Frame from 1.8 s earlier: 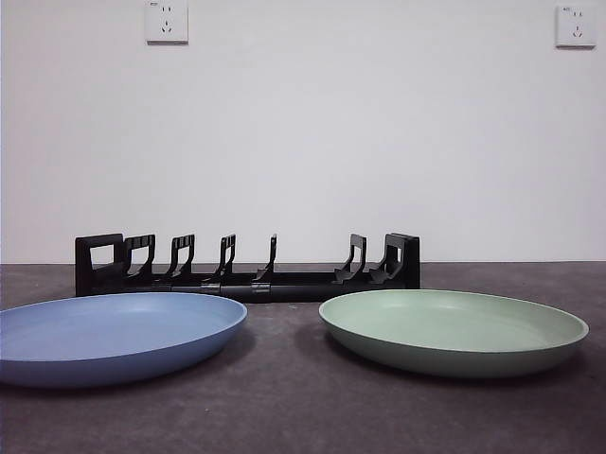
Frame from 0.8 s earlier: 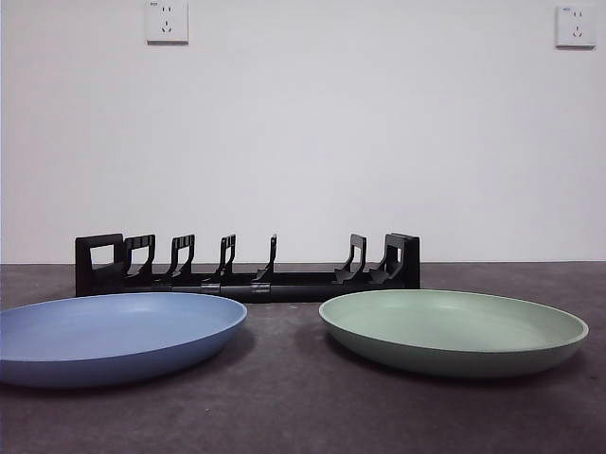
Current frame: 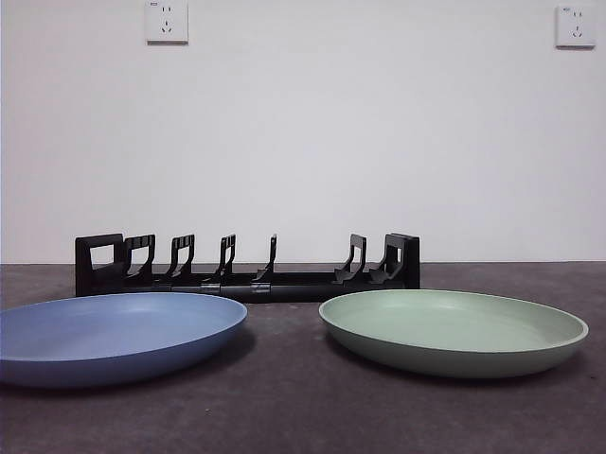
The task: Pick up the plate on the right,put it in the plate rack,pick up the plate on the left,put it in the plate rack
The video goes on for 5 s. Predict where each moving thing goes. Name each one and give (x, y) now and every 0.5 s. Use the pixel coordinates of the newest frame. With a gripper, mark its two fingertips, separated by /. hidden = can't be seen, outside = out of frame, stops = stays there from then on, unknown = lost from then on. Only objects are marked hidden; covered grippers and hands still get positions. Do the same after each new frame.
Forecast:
green plate: (453, 333) (453, 333) (453, 333) (453, 333) (453, 333) (453, 333) (453, 333) (443, 332) (428, 270) (406, 173) (381, 78)
left gripper: outside outside outside (59, 12)/(95, 0) (68, 19)/(105, 0) (80, 26)/(118, 0) (80, 27)/(118, 0) (82, 26)/(121, 0) (100, 33)/(142, 0) (150, 70)/(195, 10) (208, 116)/(258, 24)
right gripper: outside outside (573, 53)/(604, 99) (528, 180)/(600, 231) (515, 249)/(587, 294) (512, 296)/(573, 333) (520, 305)/(558, 325) (528, 322)/(545, 331) (522, 269)/(531, 273) (509, 179)/(518, 187) (497, 91)/(506, 106)

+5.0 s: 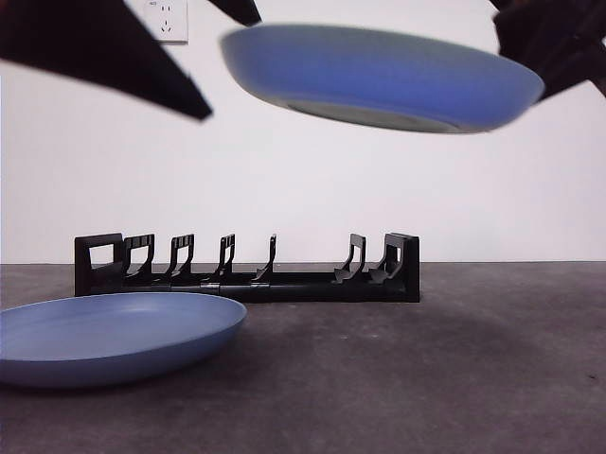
green plate: (382, 78) (364, 83) (362, 80) (352, 76) (324, 86) (283, 84) (226, 60) (150, 97) (160, 148) (166, 191) (157, 211)
left gripper: (207, 115)/(258, 24) (223, 132)/(276, 40) (237, 114)/(254, 57) (242, 109)/(236, 68) (234, 118)/(227, 78) (237, 82)/(227, 57) (235, 7)/(219, 6) (154, 56)/(143, 52) (167, 113)/(156, 110) (176, 159)/(165, 157) (170, 185)/(159, 182)
right gripper: (497, 91)/(507, 106) (488, 91)/(498, 106) (475, 101)/(485, 118) (450, 97)/(464, 126) (428, 52)/(460, 105) (423, 13)/(472, 79) outside (459, 4)/(518, 49) (432, 26)/(498, 92) (424, 48)/(493, 108) (425, 50)/(494, 108)

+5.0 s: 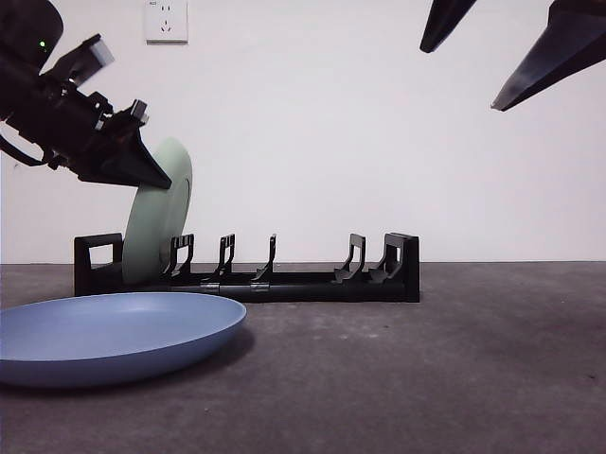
blue plate: (110, 339) (110, 339) (110, 339) (110, 339) (110, 339) (110, 339) (110, 339) (110, 339) (109, 337) (125, 279) (236, 157)
left gripper: (170, 184)/(159, 182) (170, 189)/(158, 188) (181, 154)/(160, 162) (144, 51)/(123, 57) outside outside outside outside outside outside outside
right gripper: (425, 50)/(494, 108) (419, 47)/(487, 104) (419, 47)/(487, 104) (374, 58)/(437, 118) (315, 129)/(376, 183) (256, 222)/(317, 267) (220, 267)/(282, 307) (209, 295)/(267, 330) (215, 319)/(247, 339) (249, 271)/(259, 277) (277, 192)/(286, 197)

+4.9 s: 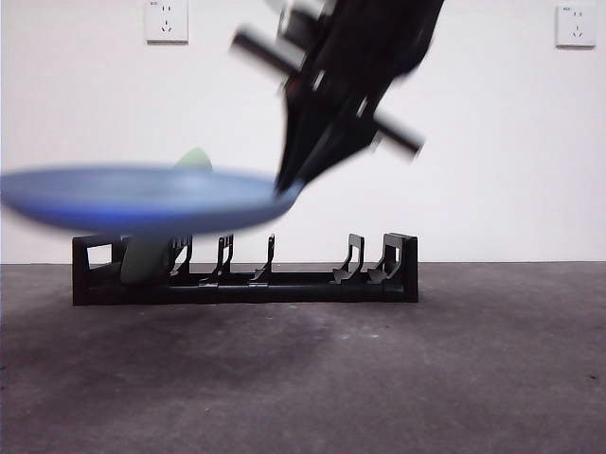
blue plate: (150, 201) (445, 51) (429, 32) (421, 23) (416, 24) (412, 29) (392, 33) (380, 36) (331, 16) (273, 46) (263, 160)
left gripper: outside outside (266, 44)/(308, 0) (291, 30)/(313, 0) (311, 9)/(309, 0) (315, 9)/(311, 0) (321, 9)/(315, 0) (336, 18)/(328, 0) outside outside (274, 108)/(268, 108)
right gripper: (277, 192)/(286, 197) outside outside outside outside outside (478, 0)/(521, 20) outside outside outside outside

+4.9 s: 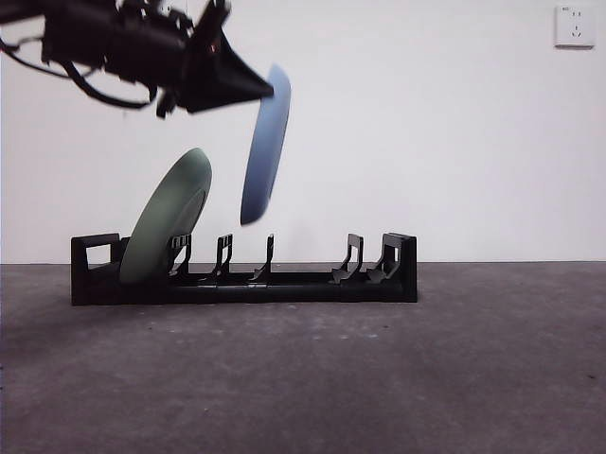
blue plate: (265, 145) (258, 208) (255, 215) (260, 219) stops
left gripper: (274, 92)/(268, 92) (273, 161)/(267, 162) (271, 167)/(263, 170) (279, 121)/(263, 133) outside outside outside outside outside outside outside

